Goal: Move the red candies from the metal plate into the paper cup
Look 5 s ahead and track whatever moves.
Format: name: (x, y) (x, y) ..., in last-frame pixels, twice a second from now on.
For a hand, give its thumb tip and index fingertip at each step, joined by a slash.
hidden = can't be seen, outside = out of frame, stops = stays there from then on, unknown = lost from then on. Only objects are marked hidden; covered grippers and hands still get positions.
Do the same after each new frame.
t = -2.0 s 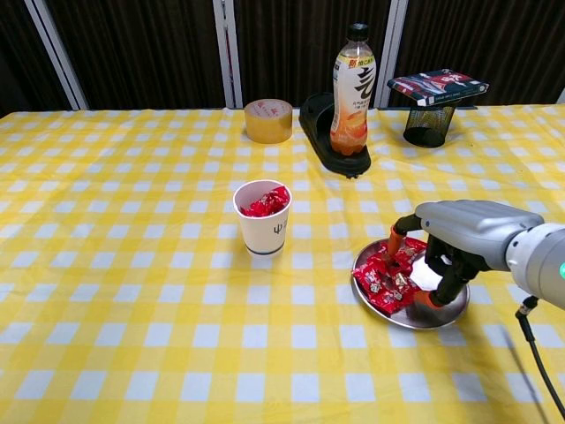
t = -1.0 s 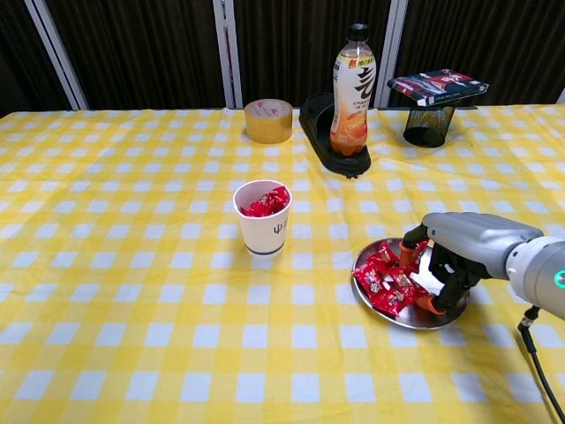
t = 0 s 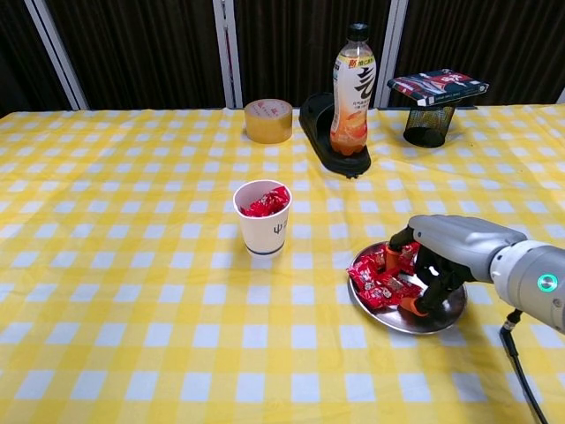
red wrapped candy: (399, 286) (403, 282) (395, 257) (366, 205) (291, 189) (266, 200) (262, 203) stops
five-fingered robot hand: (401, 302)/(391, 271) (406, 290)/(399, 272) (397, 265)/(390, 248) (368, 212)/(362, 195) (294, 196)/(288, 180) (269, 206)/(263, 190) (265, 195)/(252, 172) (299, 196)/(283, 170) (373, 260)/(353, 224) (392, 299)/(374, 263) (395, 317)/(378, 286)

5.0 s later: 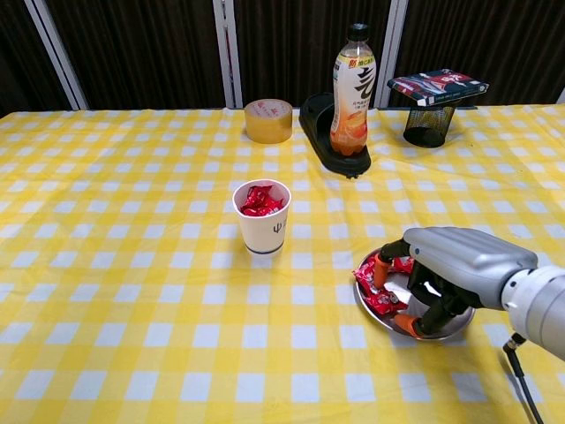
red wrapped candy: (385, 303) (392, 311) (384, 298) (374, 255) (313, 194) (278, 188) (264, 198) stops
red wrapped candy: (368, 278) (378, 292) (372, 289) (375, 291) stops
five-fingered robot hand: (395, 318)/(378, 287) (398, 320)/(390, 299) (391, 305)/(388, 290) (381, 263)/(380, 247) (320, 202)/(320, 186) (285, 195)/(286, 183) (268, 193)/(265, 184) (287, 182)/(280, 167) (351, 243)/(337, 219) (377, 297)/(360, 263) (382, 305)/(364, 267)

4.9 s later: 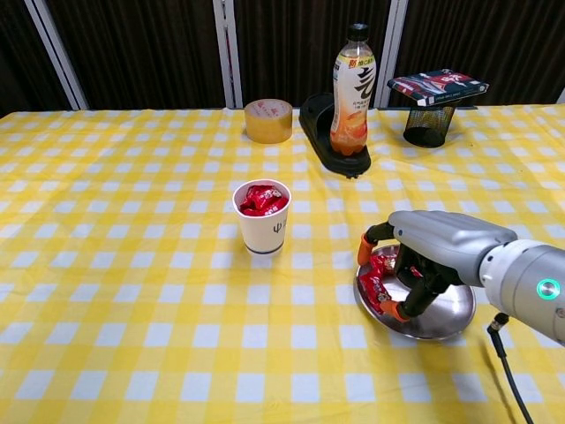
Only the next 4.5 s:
red wrapped candy: (375, 291) (380, 298) (385, 300) (384, 300) (387, 297) (377, 261) (337, 212) (292, 195) (267, 198) (263, 201)
five-fingered robot hand: (381, 305)/(362, 265) (386, 307)/(373, 277) (383, 308)/(373, 281) (381, 310)/(371, 283) (386, 307)/(379, 286) (375, 271)/(371, 254) (334, 221)/(331, 204) (290, 205)/(287, 187) (263, 199)/(258, 180) (259, 190)/(248, 167)

